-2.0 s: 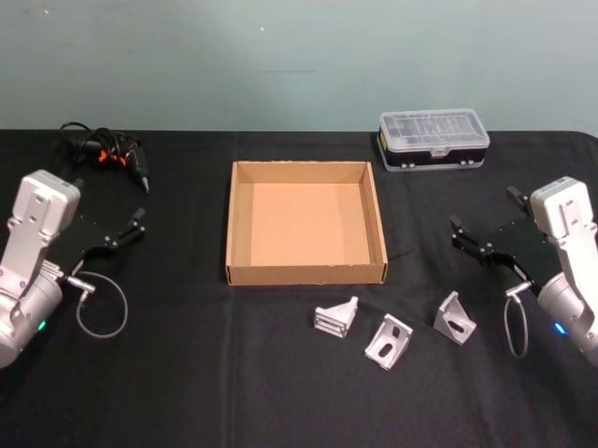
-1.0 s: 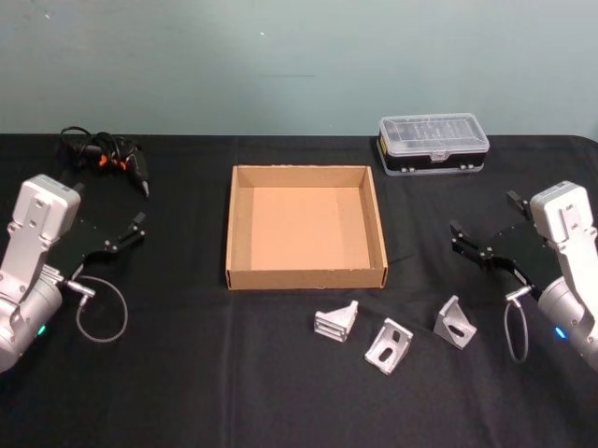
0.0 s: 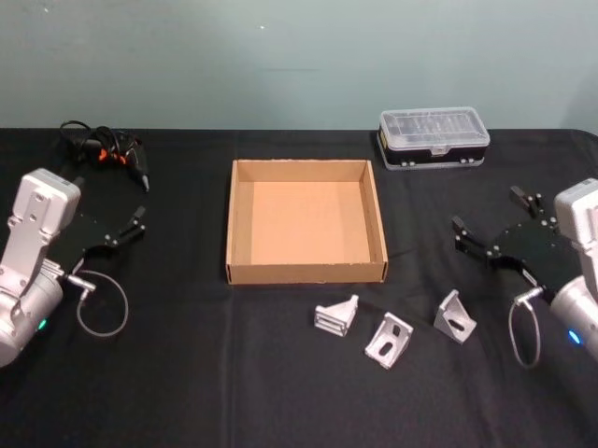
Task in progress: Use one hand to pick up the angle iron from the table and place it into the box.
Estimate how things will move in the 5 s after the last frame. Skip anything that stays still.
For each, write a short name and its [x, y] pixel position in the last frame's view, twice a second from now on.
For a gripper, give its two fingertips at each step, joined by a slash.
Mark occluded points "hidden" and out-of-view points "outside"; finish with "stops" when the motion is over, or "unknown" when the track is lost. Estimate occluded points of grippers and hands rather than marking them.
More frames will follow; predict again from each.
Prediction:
silver angle bracket: [454, 320] [454, 320] [454, 320] [454, 320] [454, 320] [454, 319] [454, 316] [453, 315] [452, 303] [439, 276] [408, 236]
robot's right gripper: [459, 225]/[513, 196] [461, 261]/[516, 230] [455, 322]/[502, 285] [441, 331]/[483, 293] [431, 337]/[471, 299] [427, 333]/[467, 297] [429, 330]/[464, 298] [438, 323]/[457, 306] [438, 323]/[457, 306] [428, 273]/[448, 255] [405, 203]/[425, 187]

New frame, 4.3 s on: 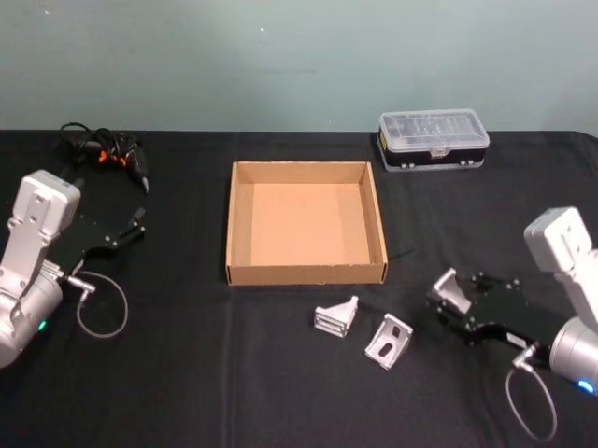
silver angle bracket: [451, 292] [420, 252] [390, 212] [359, 173] [345, 178] [336, 186] [336, 192] [341, 206] [344, 214] stops
robot's right gripper: [435, 299]/[455, 282] [413, 225]/[434, 208] [382, 181]/[401, 167] [346, 177]/[364, 164] [331, 180]/[349, 168] [325, 195]/[342, 183] [326, 205]/[343, 192] [323, 207]/[346, 189] [317, 212]/[353, 185] [318, 201]/[355, 172] [339, 240]/[375, 204]

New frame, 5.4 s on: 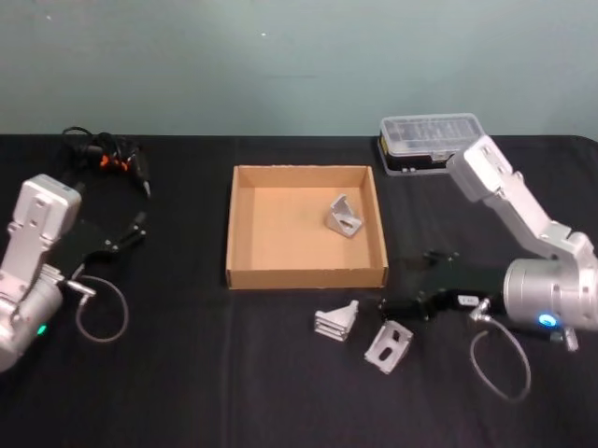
silver angle bracket: [389, 343] [389, 343] [389, 343] [389, 343] [389, 343] [389, 343] [389, 343] [377, 314] [355, 265] [334, 216] [319, 207]
robot's right gripper: [375, 302]/[410, 263] [386, 355]/[418, 310] [382, 352]/[414, 308] [376, 345]/[409, 304] [375, 344]/[409, 303] [378, 338]/[404, 307] [388, 328]/[397, 317] [389, 319]/[394, 314] [377, 259]/[382, 253] [341, 198]/[346, 193] [306, 191]/[311, 186]

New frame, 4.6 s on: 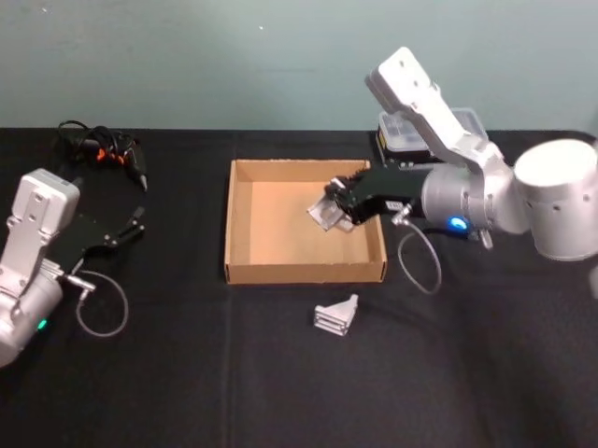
silver angle bracket: [330, 206] [316, 208] [302, 209] [290, 211] stops
robot's right gripper: [332, 192]/[337, 187] [303, 189]/[308, 184] [296, 188]/[301, 184] [290, 196]/[295, 191] [287, 198]/[298, 187] [279, 206]/[305, 180] [277, 203]/[312, 170] [300, 231]/[336, 194] [327, 286]/[363, 245] [325, 332]/[360, 289] [329, 339]/[368, 298]

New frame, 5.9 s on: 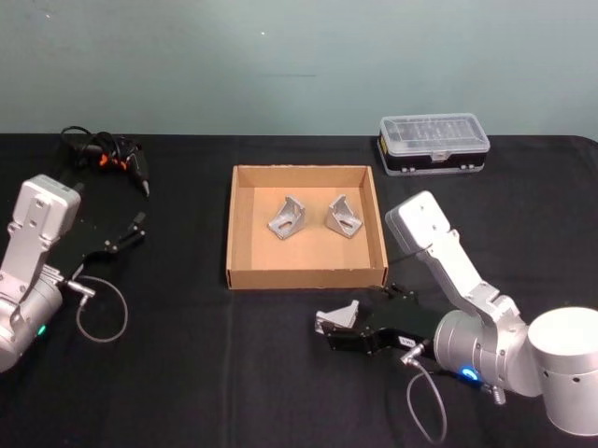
silver angle bracket: [336, 318] [336, 318] [336, 318] [336, 318] [336, 319] [336, 320] [331, 313] [334, 256] [329, 225] [319, 226] [316, 235]
robot's right gripper: [328, 326]/[372, 290] [324, 328]/[366, 293] [322, 327]/[363, 293] [319, 328]/[361, 294] [323, 325]/[356, 297] [327, 321]/[352, 301] [323, 318]/[347, 296] [325, 257]/[352, 237] [322, 225]/[348, 210] [308, 230]/[333, 214] [305, 238]/[329, 223]

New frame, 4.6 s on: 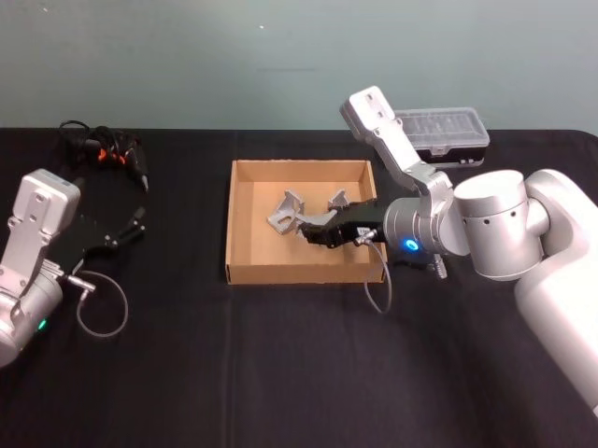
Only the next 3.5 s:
silver angle bracket: [317, 227] [316, 237] [316, 244] stops
robot's right gripper: [307, 232]/[332, 217] [305, 238]/[329, 223] [299, 242]/[336, 219] [298, 243]/[338, 217] [304, 232]/[347, 204] [325, 231]/[371, 201] [345, 230]/[397, 201] [345, 229]/[396, 200]

